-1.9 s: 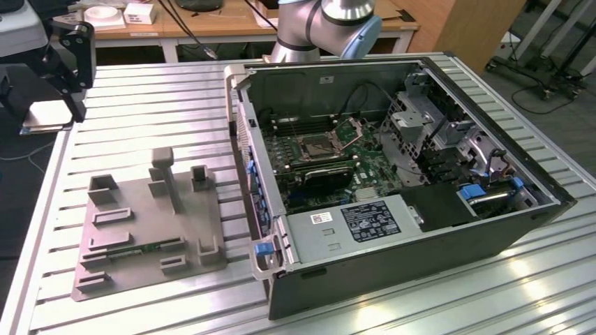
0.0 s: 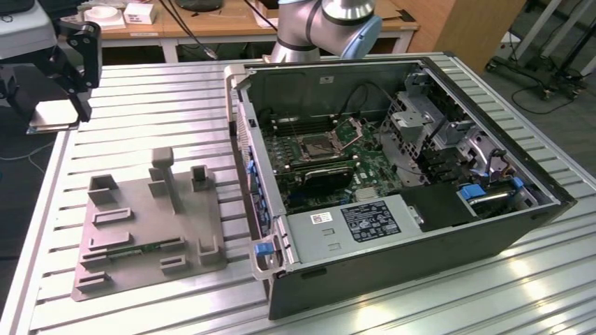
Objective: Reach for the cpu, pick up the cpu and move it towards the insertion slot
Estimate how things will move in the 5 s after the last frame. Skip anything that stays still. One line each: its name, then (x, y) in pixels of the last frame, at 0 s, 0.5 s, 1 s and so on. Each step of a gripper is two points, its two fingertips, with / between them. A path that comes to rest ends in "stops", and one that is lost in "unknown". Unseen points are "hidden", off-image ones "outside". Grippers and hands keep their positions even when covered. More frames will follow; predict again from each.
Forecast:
silver square CPU: (53, 115) (54, 115) (56, 115) (58, 115) (59, 115) (61, 114) (63, 114) (65, 114) (67, 114) stops
gripper: (127, 163)/(87, 168) (128, 163)/(88, 167) (129, 163)/(89, 167) (131, 163)/(90, 167) (132, 163)/(92, 167) (133, 163)/(93, 167) (135, 162)/(94, 167) (136, 162)/(96, 166) stops

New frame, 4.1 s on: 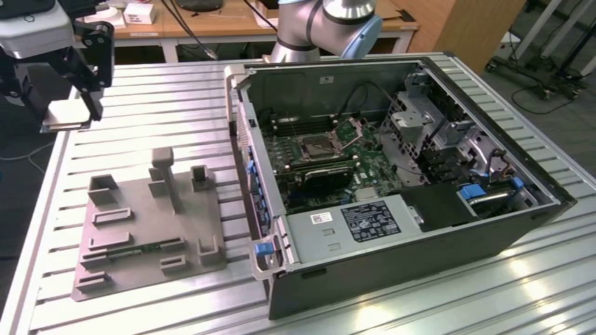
silver square CPU: (67, 114) (69, 114) (71, 114) (72, 114) (74, 114) (76, 114) (77, 114) (80, 114) (81, 113) stops
gripper: (137, 162)/(97, 166) (139, 162)/(99, 166) (140, 162)/(100, 166) (141, 162)/(101, 166) (143, 162)/(103, 166) (144, 161)/(104, 165) (146, 161)/(107, 165) (148, 161)/(108, 165) (149, 161)/(110, 165) stops

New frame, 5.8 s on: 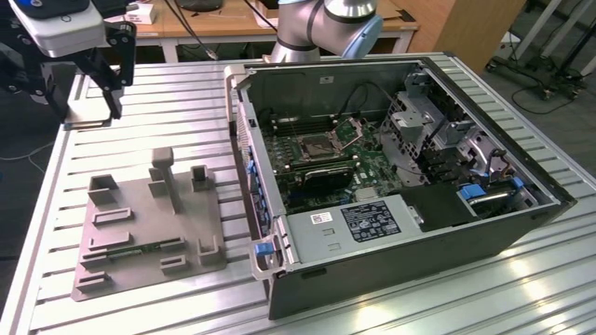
silver square CPU: (88, 113) (90, 113) (92, 113) (95, 113) (97, 112) (98, 112) (100, 112) (102, 112) (104, 112) (106, 112) (109, 111)
gripper: (155, 160)/(116, 164) (156, 160)/(118, 164) (158, 160)/(119, 164) (160, 160)/(121, 164) (161, 159)/(123, 163) (163, 159)/(125, 163) (165, 159)/(127, 163) (167, 159)/(129, 163) (168, 159)/(130, 163) (169, 159)/(131, 163) (173, 158)/(135, 162)

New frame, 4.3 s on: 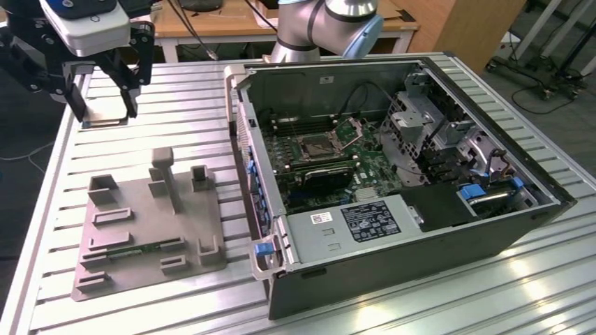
silver square CPU: (105, 112) (108, 111) (111, 111) (114, 111) (117, 111) (121, 111) (125, 111) (128, 111) (129, 110) stops
gripper: (169, 159)/(130, 163) (171, 158)/(133, 162) (174, 158)/(136, 162) (177, 158)/(139, 162) (179, 158)/(142, 162) (182, 158)/(145, 162) (185, 158)/(148, 162) (187, 157)/(150, 161) (188, 157)/(151, 161) stops

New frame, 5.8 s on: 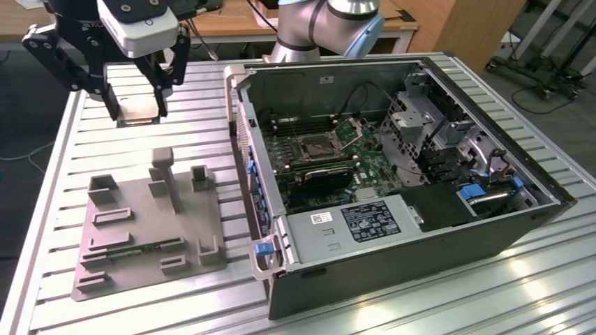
silver square CPU: (138, 110) (140, 110) (142, 110) (143, 111) (146, 111) (148, 111) (150, 111) (151, 111) (153, 111) stops
gripper: (196, 157)/(159, 161) (197, 157)/(161, 161) (199, 157)/(162, 161) (200, 157)/(164, 161) (202, 157)/(166, 160) (204, 157)/(168, 160) (205, 156)/(169, 160) (207, 156)/(171, 160) (209, 156)/(173, 160) stops

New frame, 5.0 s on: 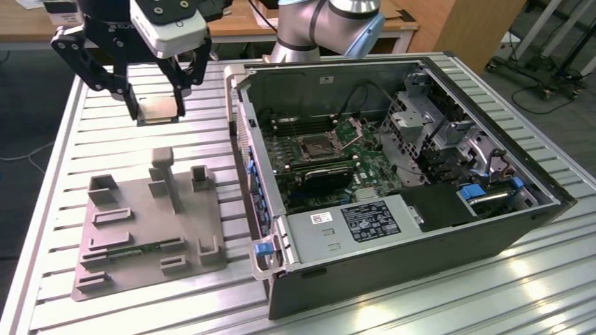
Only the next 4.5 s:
silver square CPU: (157, 111) (159, 111) (161, 111) (162, 110) (164, 110) (166, 110) (169, 110) stops
gripper: (212, 156)/(176, 160) (213, 156)/(177, 160) (214, 156)/(179, 160) (215, 156)/(180, 160) (217, 156)/(182, 159) (219, 155)/(184, 159) (221, 155)/(186, 159) stops

